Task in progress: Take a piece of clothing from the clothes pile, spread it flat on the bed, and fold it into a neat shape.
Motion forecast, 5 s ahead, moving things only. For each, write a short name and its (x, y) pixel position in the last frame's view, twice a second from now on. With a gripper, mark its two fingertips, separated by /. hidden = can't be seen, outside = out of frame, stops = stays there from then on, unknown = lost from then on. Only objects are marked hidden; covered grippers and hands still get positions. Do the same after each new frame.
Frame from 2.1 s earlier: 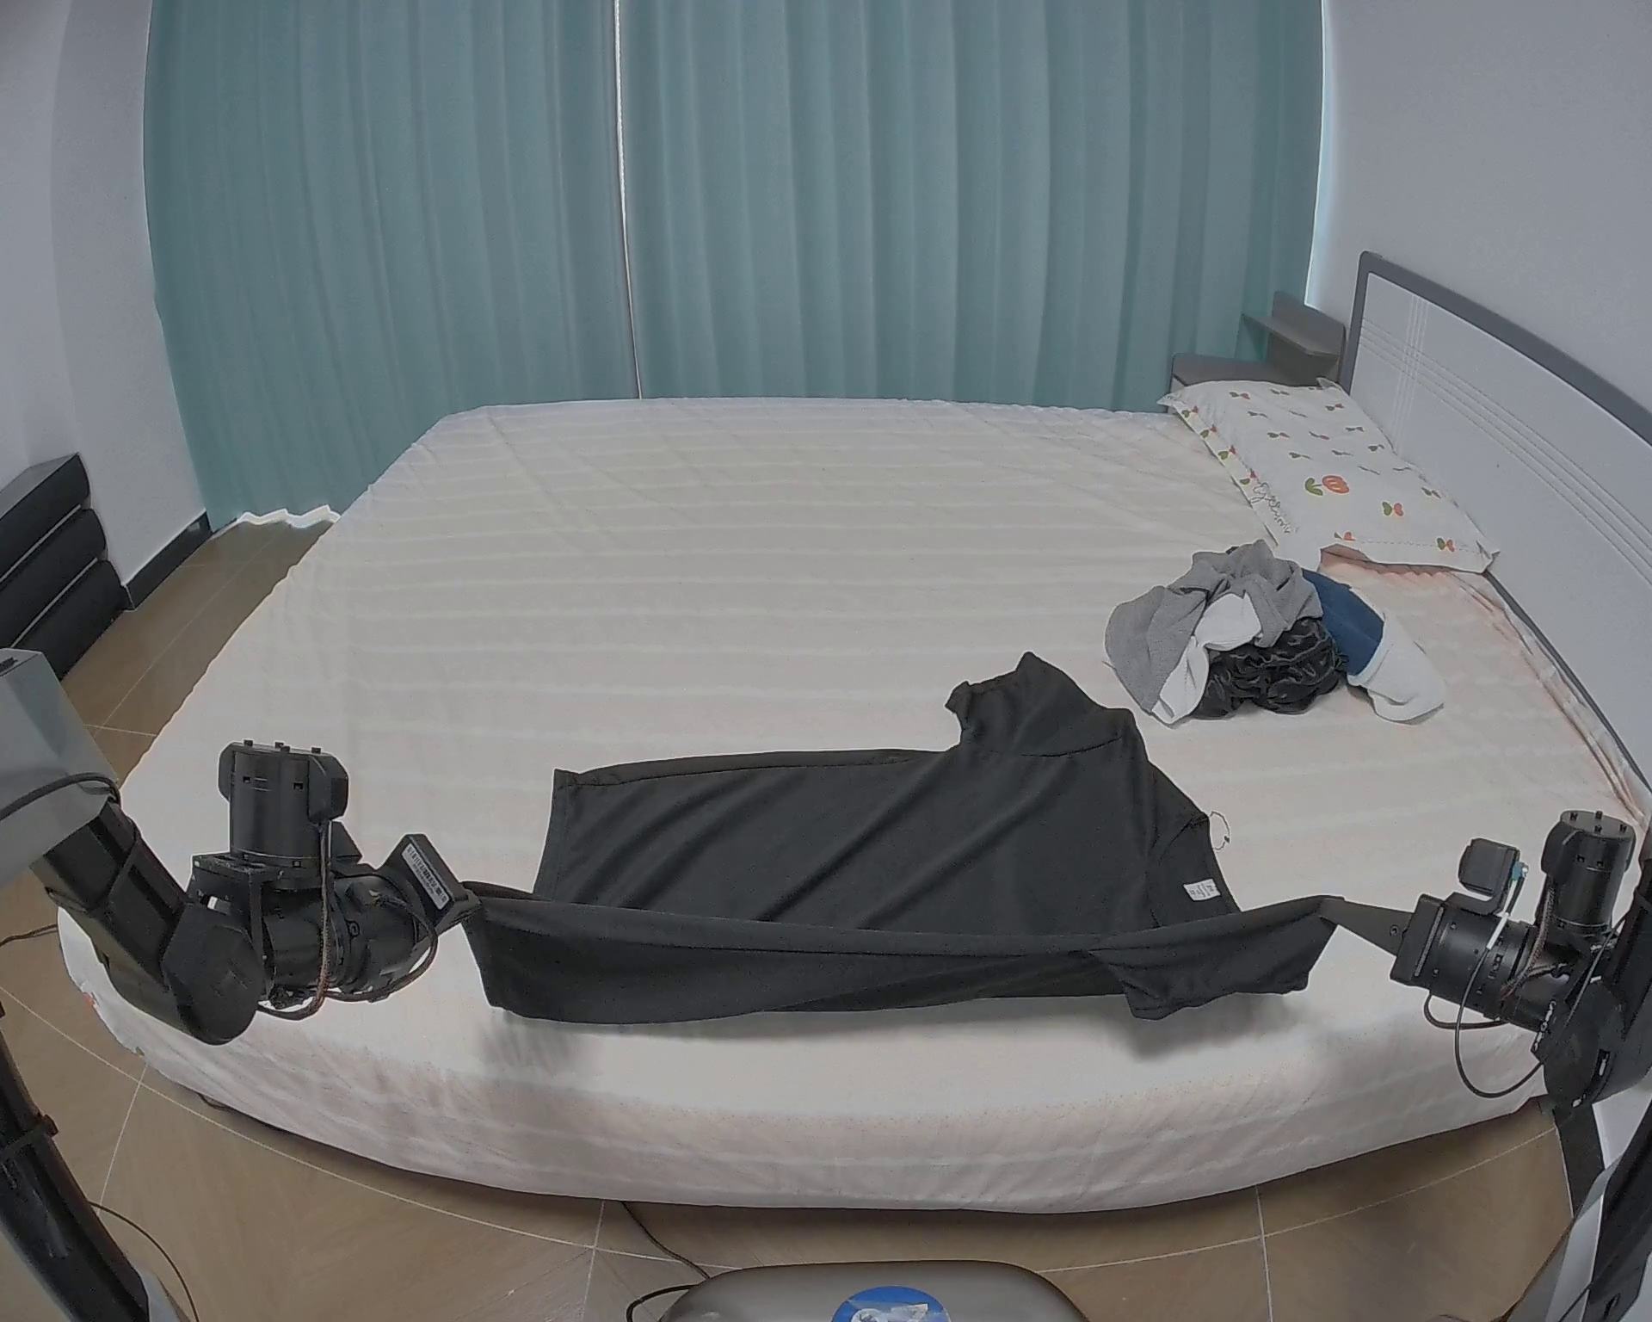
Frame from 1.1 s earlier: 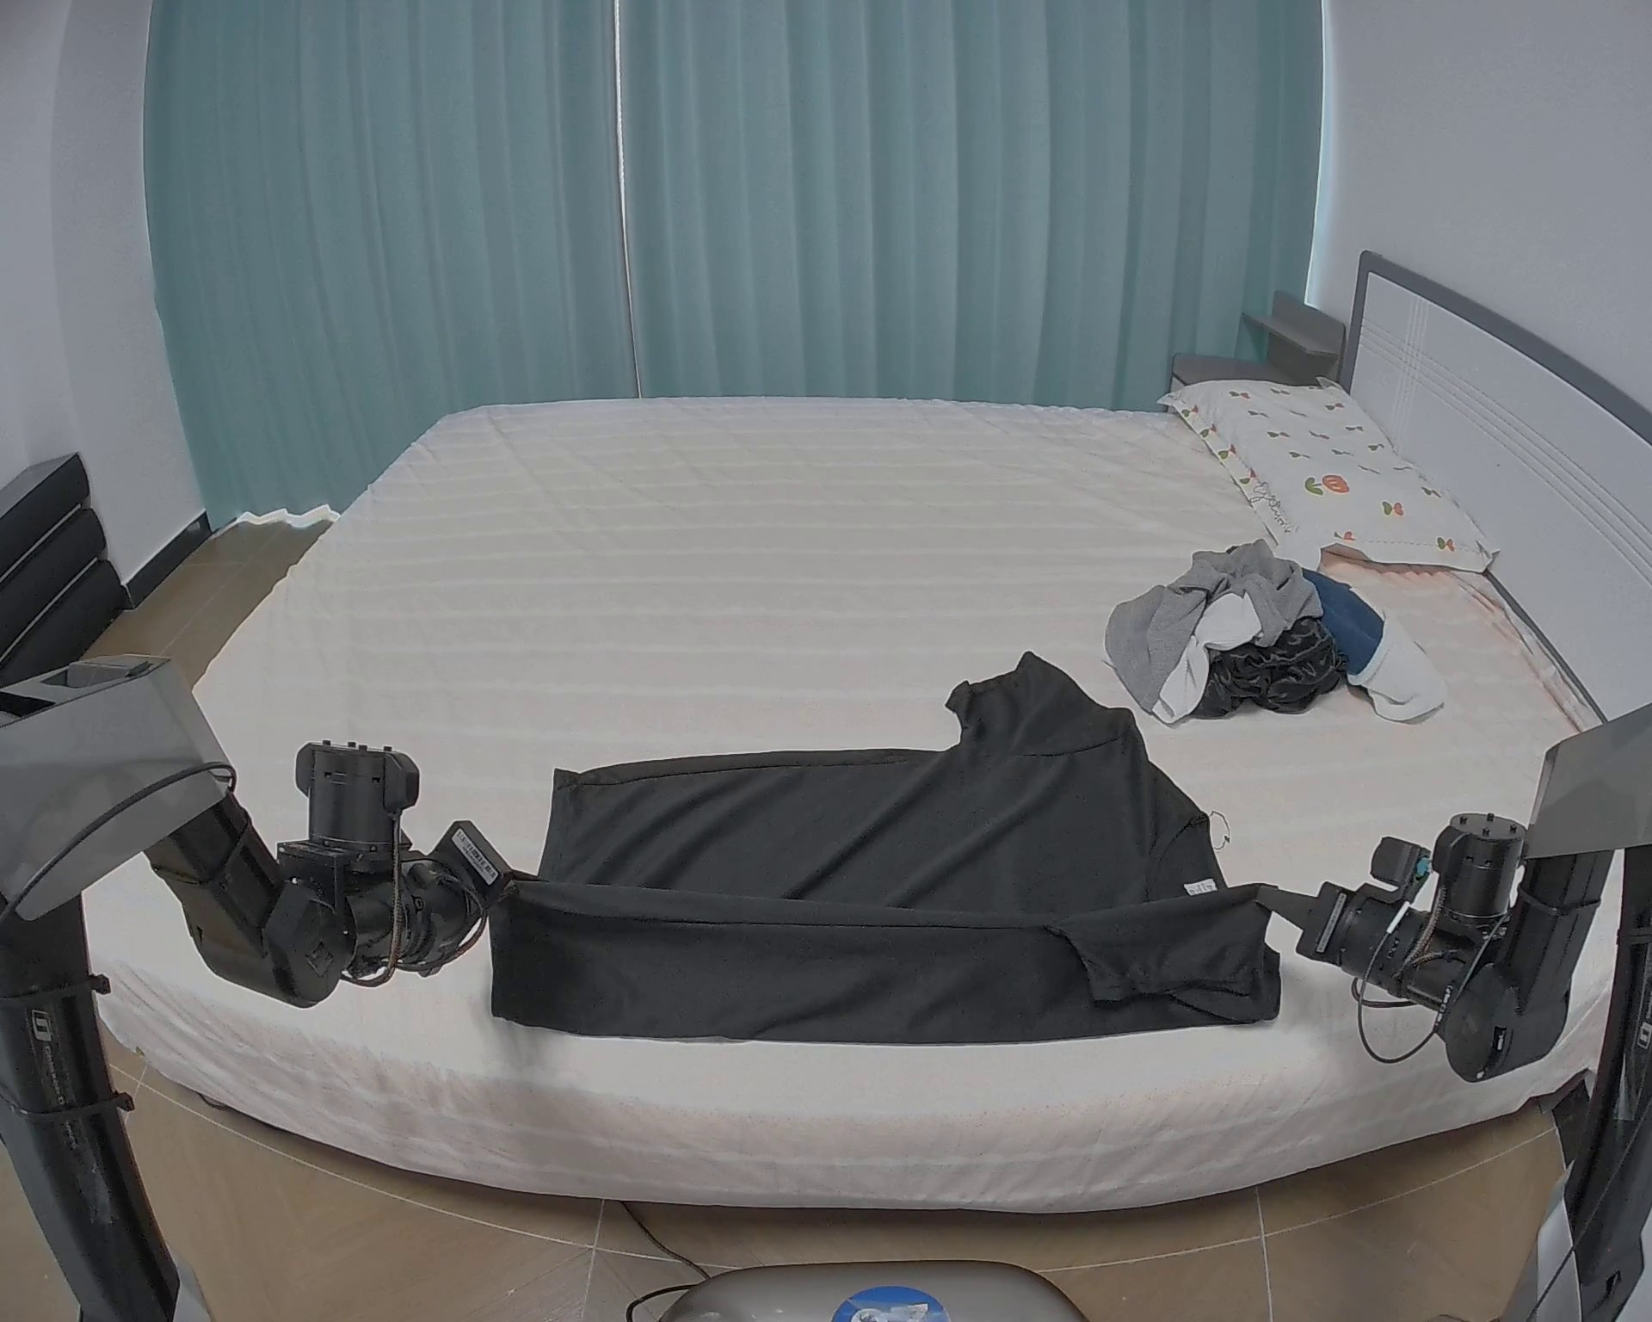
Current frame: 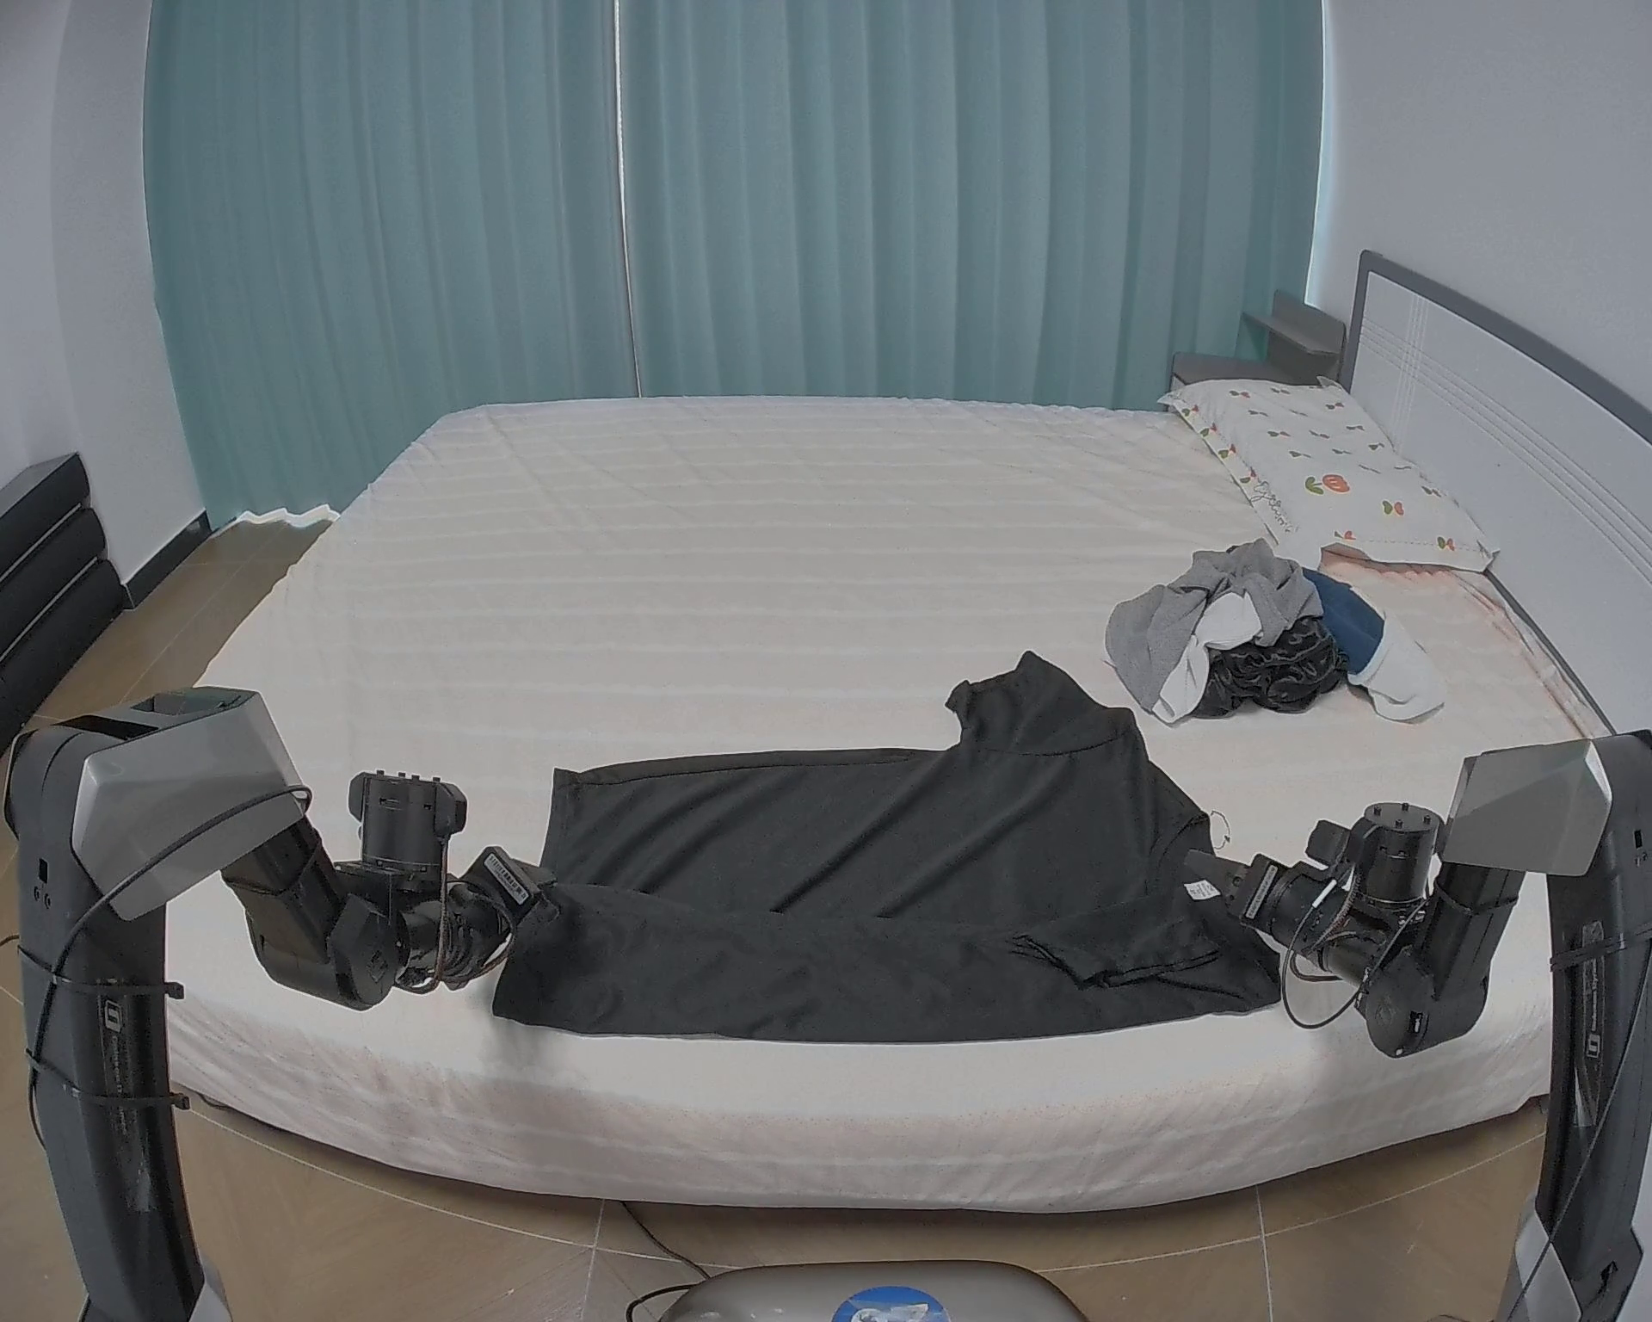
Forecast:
robot's right gripper: (1197, 849)/(1241, 869) (1191, 858)/(1240, 919) (1153, 911)/(1210, 973) (1136, 905)/(1192, 970) (1112, 903)/(1167, 971) (1096, 905)/(1153, 971) (1095, 900)/(1154, 967) (1128, 930)/(1130, 933) (1145, 951)/(1148, 954) (1127, 966)/(1169, 1001) (1191, 874)/(1249, 940)

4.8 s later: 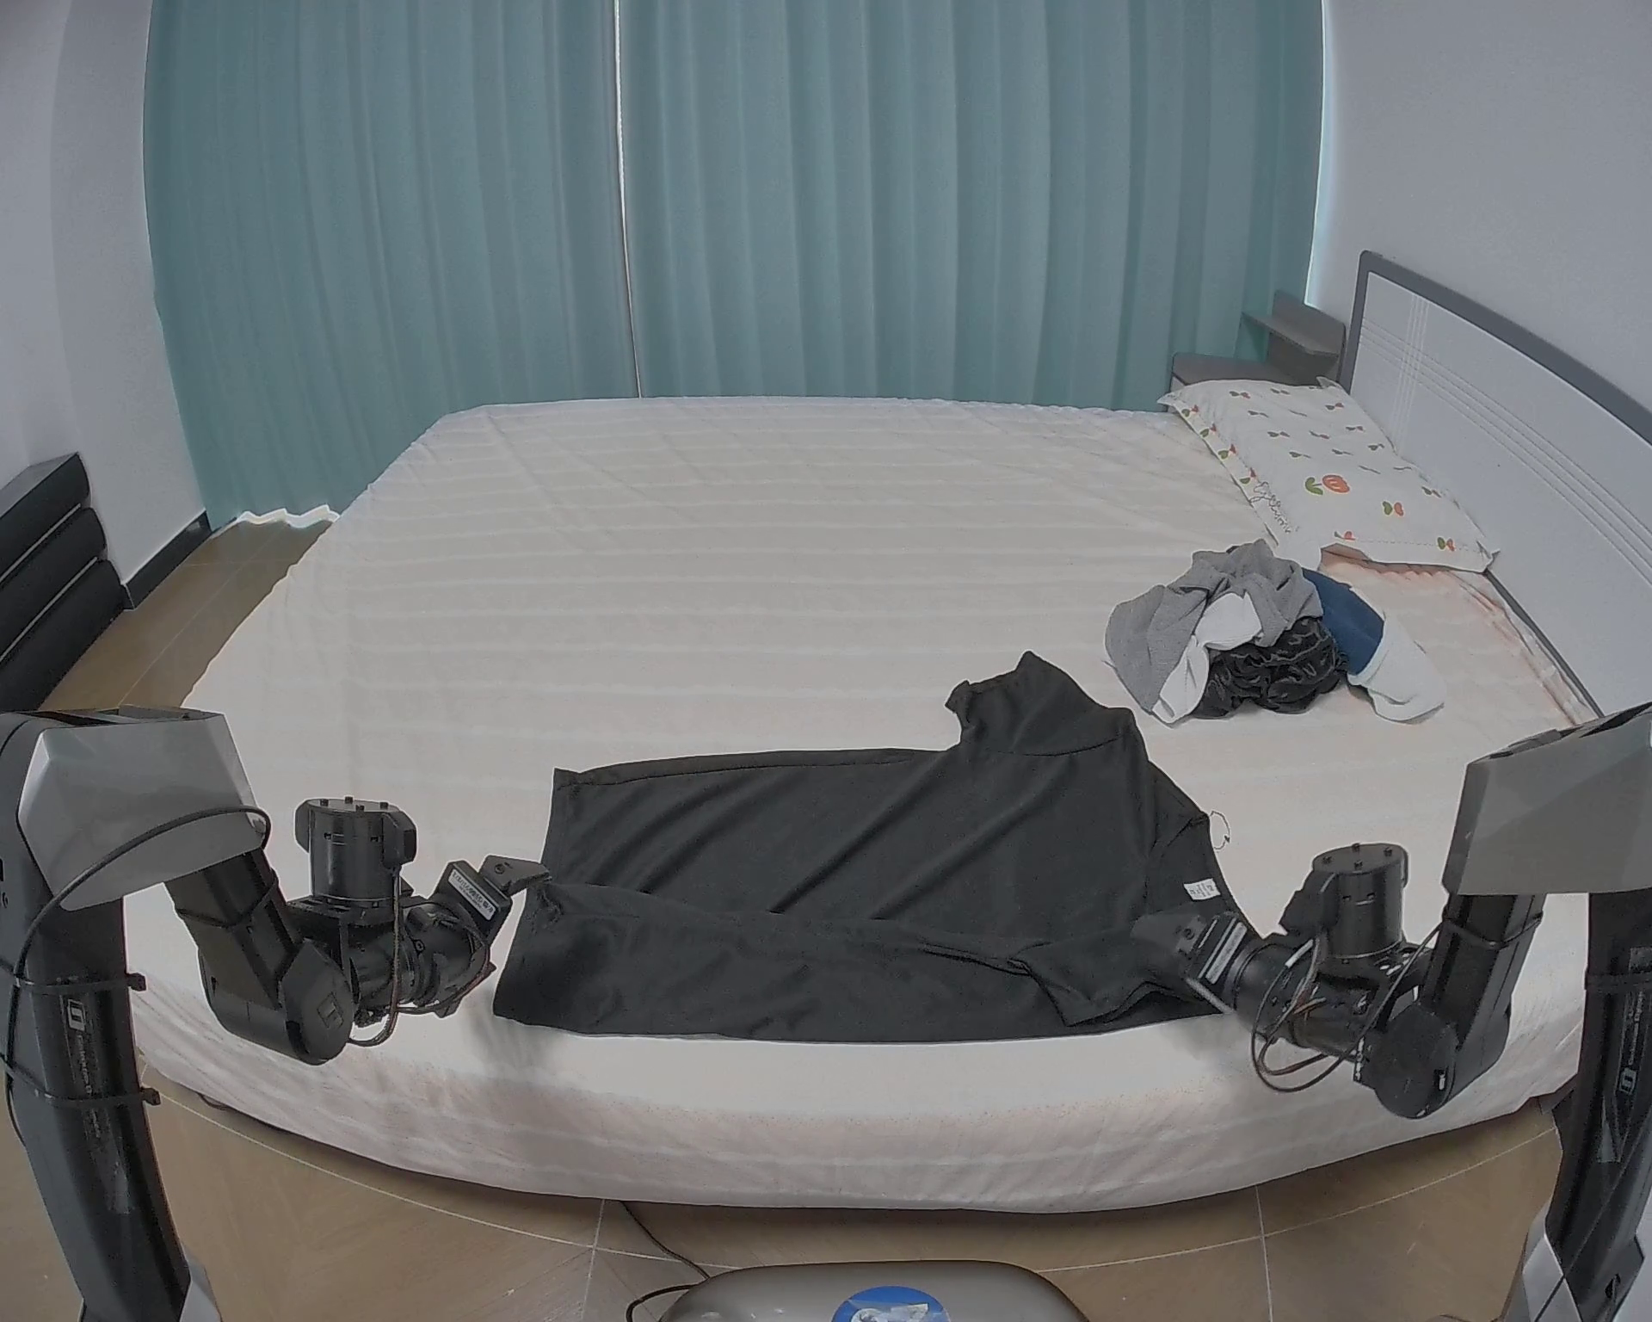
robot's left gripper: (492, 961)/(543, 872) (492, 961)/(543, 873) (492, 960)/(544, 872) (492, 961)/(544, 873) (492, 961)/(543, 872) (492, 960)/(544, 872) (492, 961)/(543, 872) (492, 961)/(543, 873) (491, 961)/(543, 873) (491, 953)/(540, 864) (484, 935)/(524, 839)
robot's right gripper: (1147, 918)/(1213, 978) (1195, 877)/(1249, 942) (1175, 917)/(1214, 959) (1195, 961)/(1198, 964) (1175, 937)/(1237, 987) (1153, 942)/(1216, 992) (1173, 938)/(1233, 991) (1199, 965)/(1204, 969) (1213, 969)/(1217, 972) (1203, 918)/(1257, 975) (1229, 877)/(1271, 949)

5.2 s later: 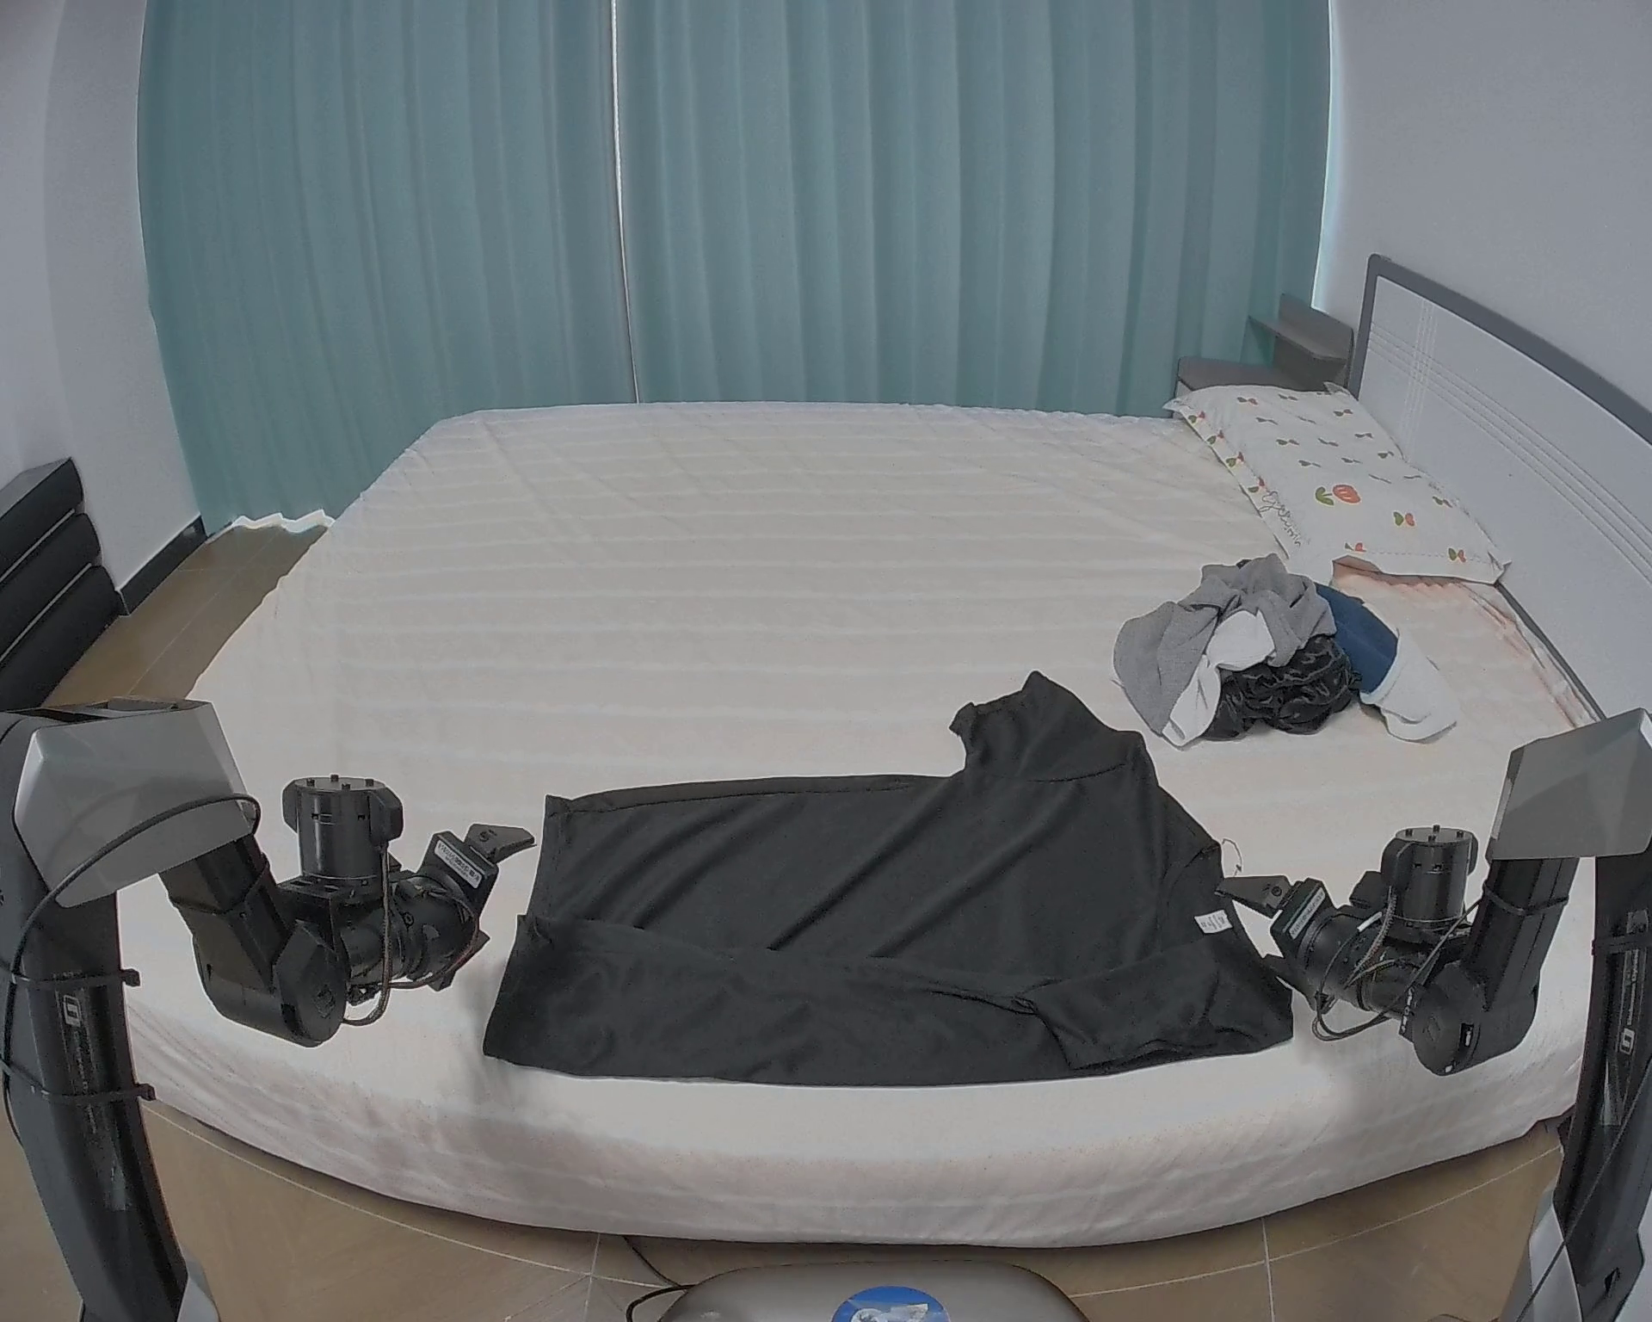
black T-shirt: (903, 917) (903, 948) stops
robot's left gripper: (484, 932)/(528, 838) (496, 939)/(562, 869) (502, 965)/(581, 915) (510, 952)/(516, 948) (498, 950)/(503, 947) (493, 930)/(498, 926) (492, 932)/(496, 929) (493, 930)/(496, 927) (492, 930)/(496, 926) (481, 930)/(485, 926) (477, 945)/(482, 942)
robot's right gripper: (1227, 880)/(1269, 951) (1221, 888)/(1264, 958) (1219, 891)/(1263, 960) (1220, 891)/(1264, 960) (1223, 878)/(1272, 938) (1181, 910)/(1239, 949) (1163, 936)/(1223, 965) (1172, 961)/(1216, 977) (1208, 961)/(1211, 962) (1254, 925)/(1256, 927) (1288, 916)/(1290, 917)

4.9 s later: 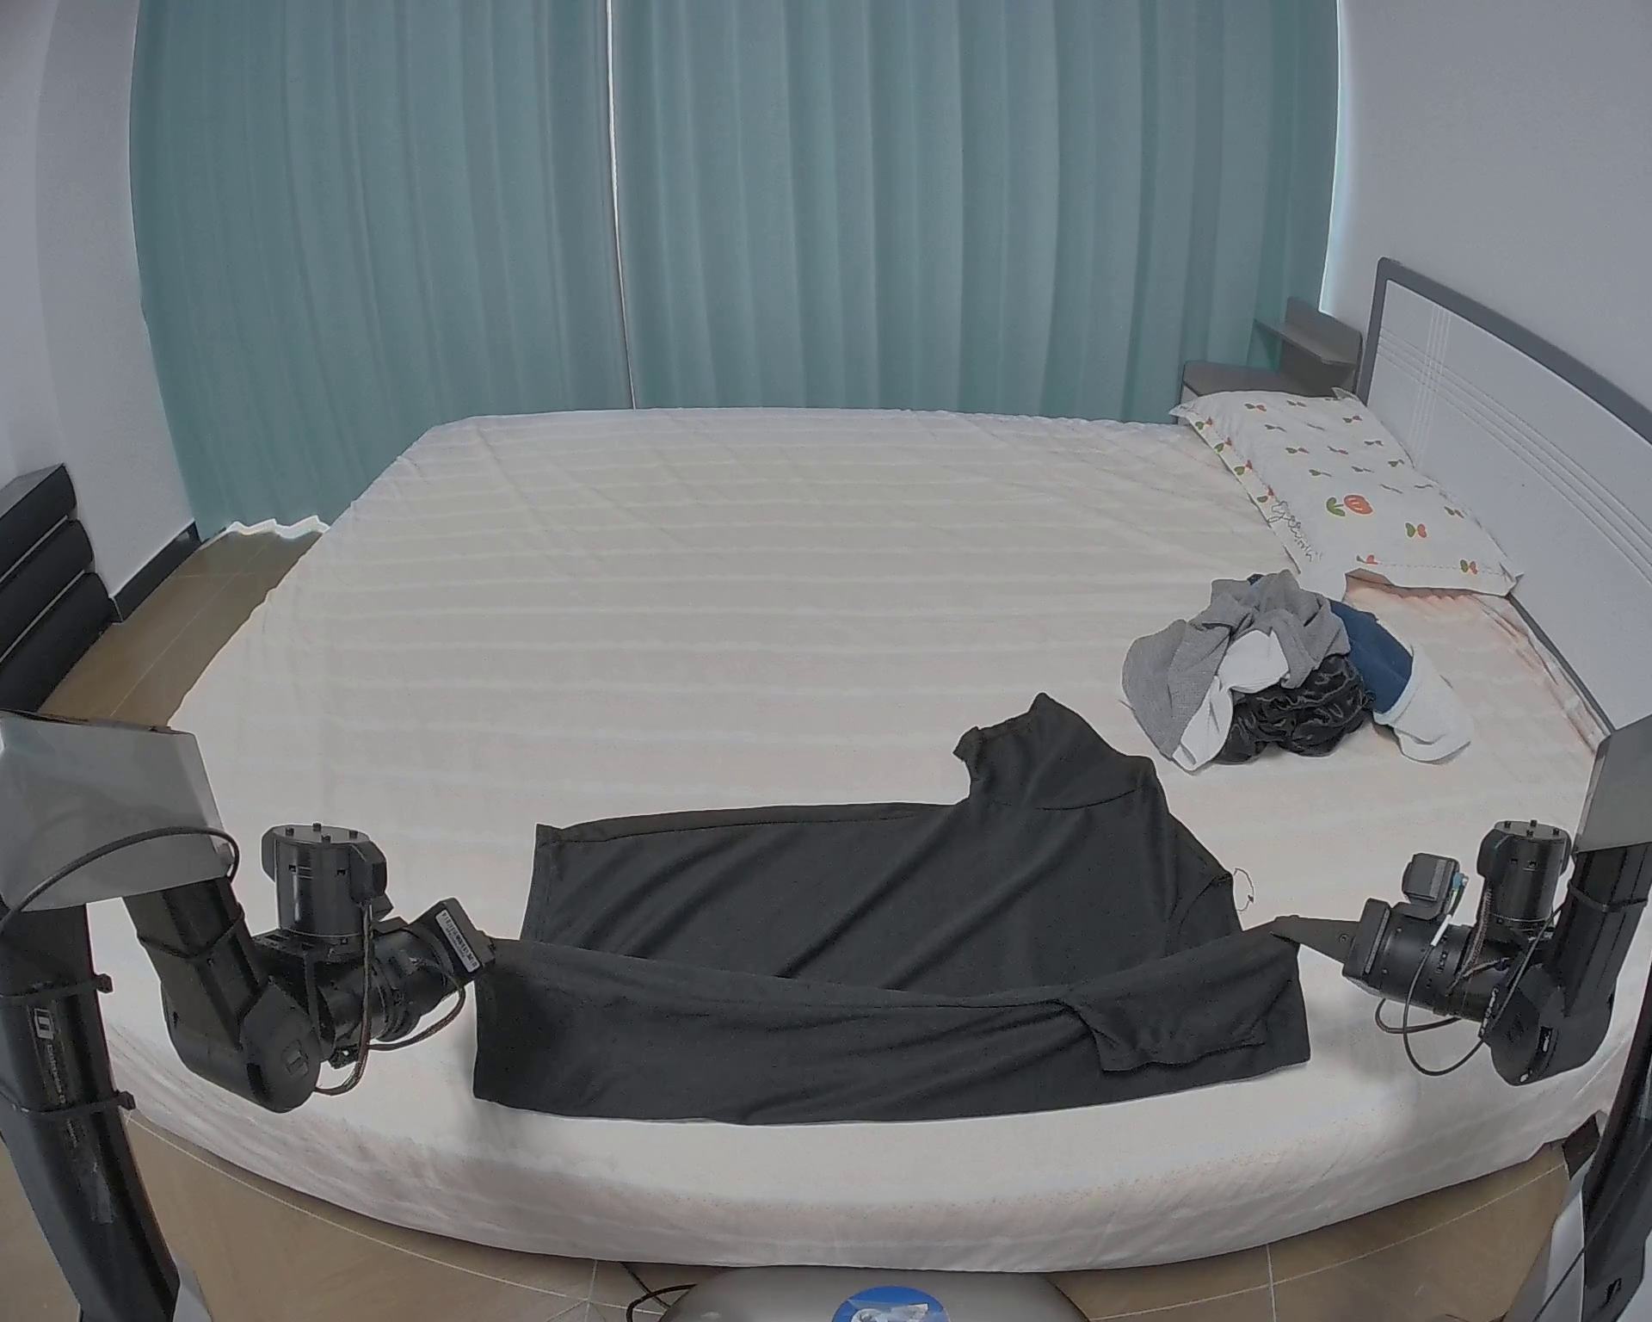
robot's left gripper: (477, 941)/(482, 937) (451, 943)/(456, 940) (441, 981)/(447, 980) (439, 994)/(444, 993) (463, 970)/(468, 968) (489, 948)/(493, 945) (497, 947)/(502, 944) (510, 961)/(516, 957) (474, 987)/(553, 932) (465, 966)/(525, 890) (460, 941)/(512, 858)
robot's right gripper: (1282, 916)/(1284, 918) (1298, 929)/(1300, 929) (1311, 952)/(1313, 952) (1315, 968)/(1317, 967) (1300, 937)/(1302, 937) (1275, 916)/(1278, 916) (1244, 922)/(1247, 922) (1231, 928)/(1235, 930) (1216, 901)/(1261, 933) (1263, 844)/(1285, 910) (1266, 839)/(1288, 905)

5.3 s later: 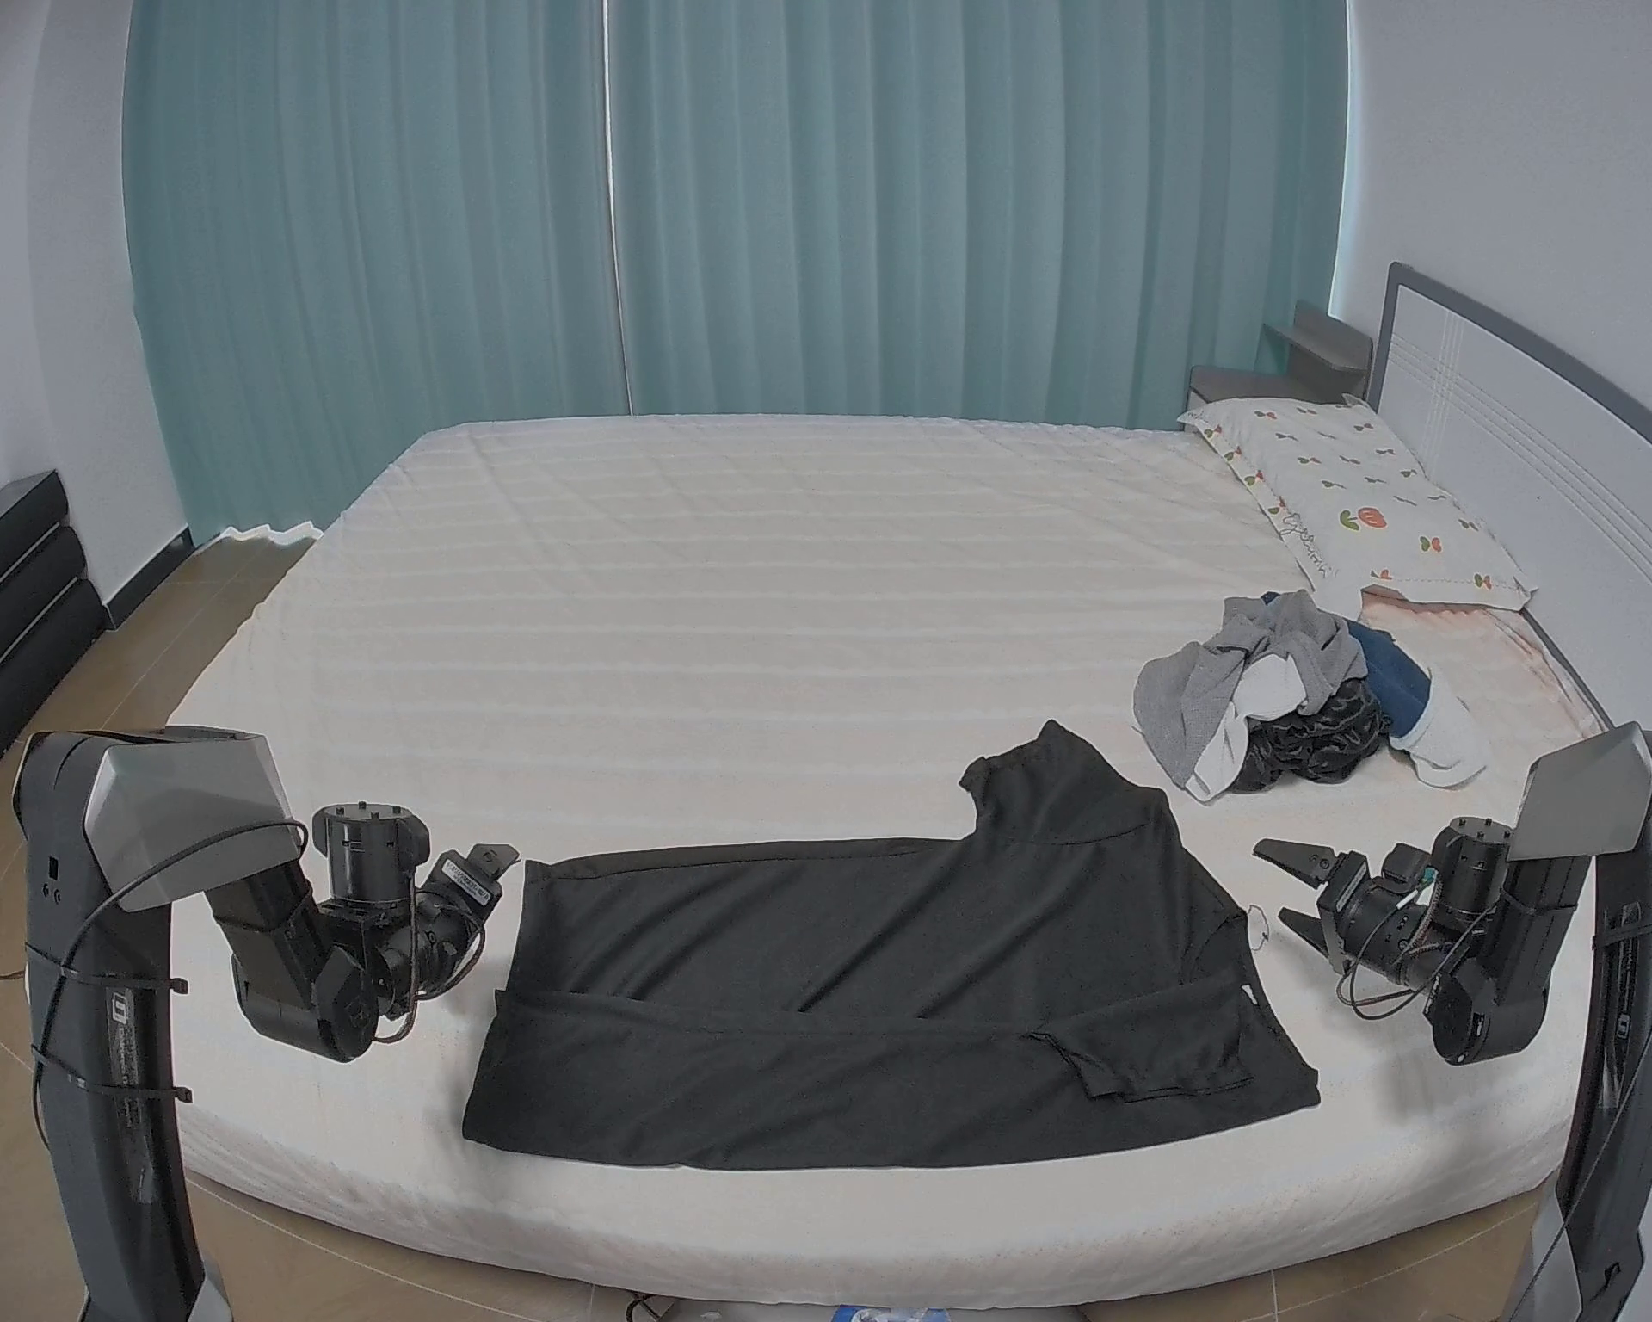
robot's left gripper: (460, 937)/(511, 854) (473, 908)/(527, 827) (513, 844)/(581, 781) (506, 875)/(576, 816) (508, 887)/(582, 834) (541, 862)/(547, 858) (530, 846)/(533, 843) (510, 834)/(513, 830) (506, 841)/(510, 837) (506, 841)/(510, 837) (497, 831)/(501, 827)
robot's right gripper: (1265, 841)/(1287, 906) (1263, 843)/(1286, 907) (1261, 846)/(1284, 910) (1260, 850)/(1284, 913) (1259, 850)/(1284, 913) (1258, 847)/(1283, 908) (1215, 824)/(1247, 885) (1175, 765)/(1232, 817) (1138, 757)/(1203, 801) (1140, 779)/(1159, 791) (1180, 764)/(1184, 767)

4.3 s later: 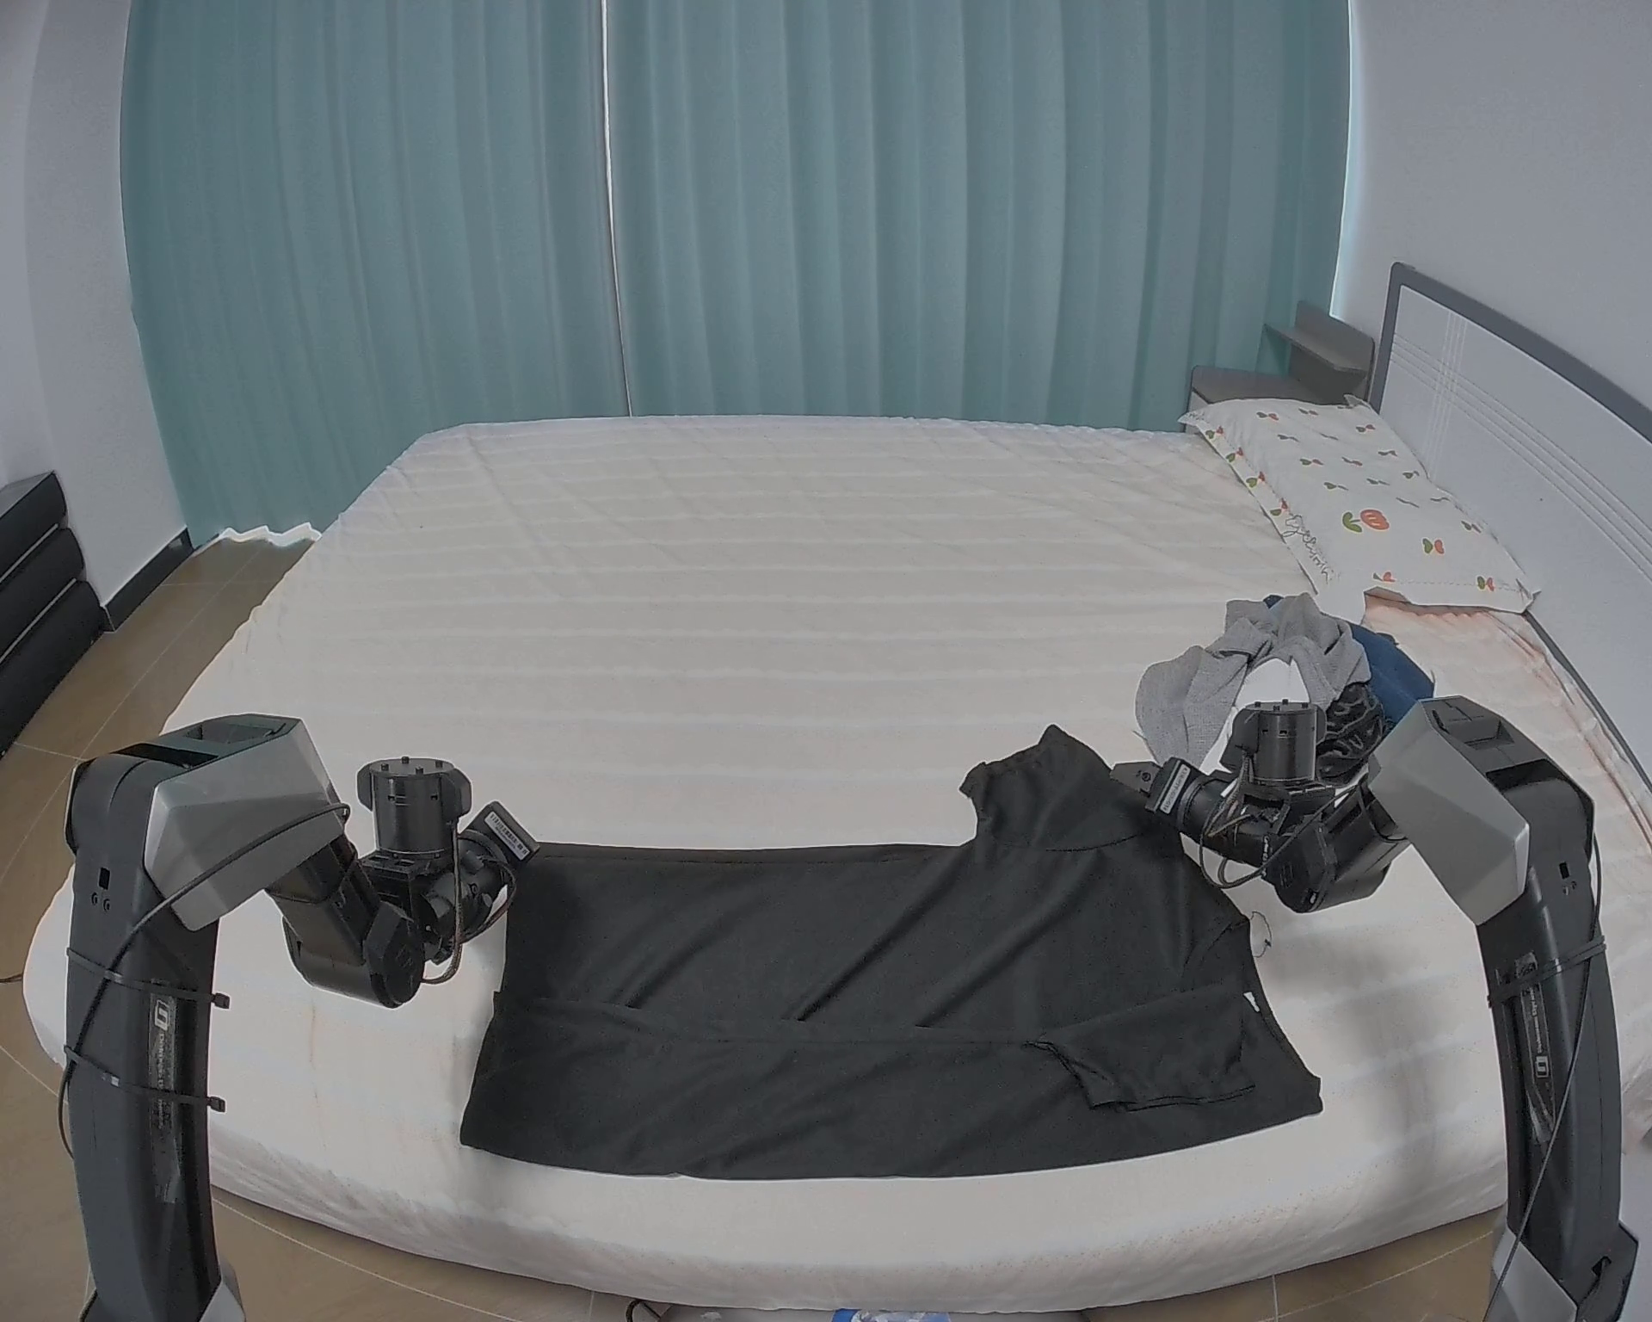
black T-shirt: (901, 989) (893, 986) (885, 983) (878, 981) (880, 989) (880, 991) (881, 996) (886, 1017) (892, 1037) stops
robot's left gripper: (506, 841)/(510, 837) (498, 836)/(502, 832) (485, 821)/(489, 817) (464, 802)/(467, 798) (467, 814)/(470, 810) (468, 807)/(471, 803) (477, 825)/(480, 821) (475, 858)/(478, 855) (482, 955)/(486, 954) (485, 986)/(489, 986) (482, 989)/(486, 988)
robot's right gripper: (1123, 764)/(1187, 804) (1161, 784)/(1165, 786) (1210, 752)/(1213, 755) (1219, 780)/(1222, 782) (1225, 787)/(1228, 790) (1231, 777)/(1234, 779) (1219, 788)/(1221, 790) (1237, 857)/(1240, 858) (1259, 950)/(1263, 950) (1268, 977)/(1271, 977) (1270, 983)/(1273, 984)

